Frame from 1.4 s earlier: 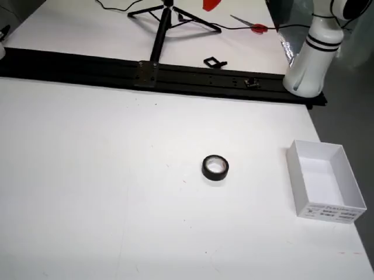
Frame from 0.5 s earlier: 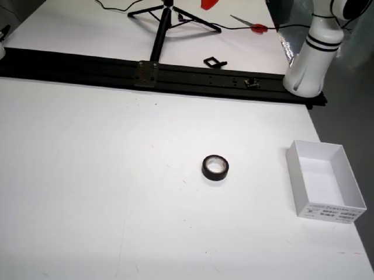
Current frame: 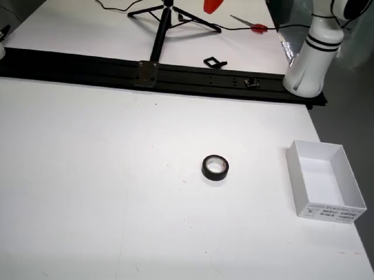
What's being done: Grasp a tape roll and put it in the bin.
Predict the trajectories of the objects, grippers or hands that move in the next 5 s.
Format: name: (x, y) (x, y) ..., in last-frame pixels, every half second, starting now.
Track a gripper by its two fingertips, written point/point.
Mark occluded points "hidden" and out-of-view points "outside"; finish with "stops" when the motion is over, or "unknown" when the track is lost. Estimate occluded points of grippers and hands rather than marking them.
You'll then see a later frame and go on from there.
gripper: (210, 2)/(214, 6) (220, 15)/(226, 20) (227, 39)/(227, 38) (211, 79)/(212, 70) (224, 128)/(218, 109) (234, 152)/(225, 131) (230, 157)/(222, 138) (226, 157)/(220, 139) (221, 159)/(217, 142) (218, 164)/(214, 148) (218, 168)/(215, 155)

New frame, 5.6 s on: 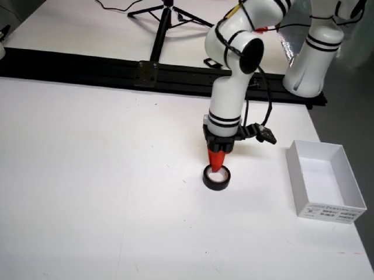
black tape roll: (217, 177) (216, 169) (225, 156) (263, 141) (312, 135) (349, 129) (355, 129) (318, 162) (329, 190) (331, 196) (331, 196)
gripper: (217, 163)/(217, 163) (216, 158)/(216, 157) (220, 143)/(220, 142) (260, 127)/(260, 127) (307, 122)/(307, 122) (341, 116)/(341, 116) (361, 113)/(350, 107) (352, 113)/(341, 106) (322, 108)/(322, 108) (279, 104)/(279, 104) (233, 89)/(233, 89)

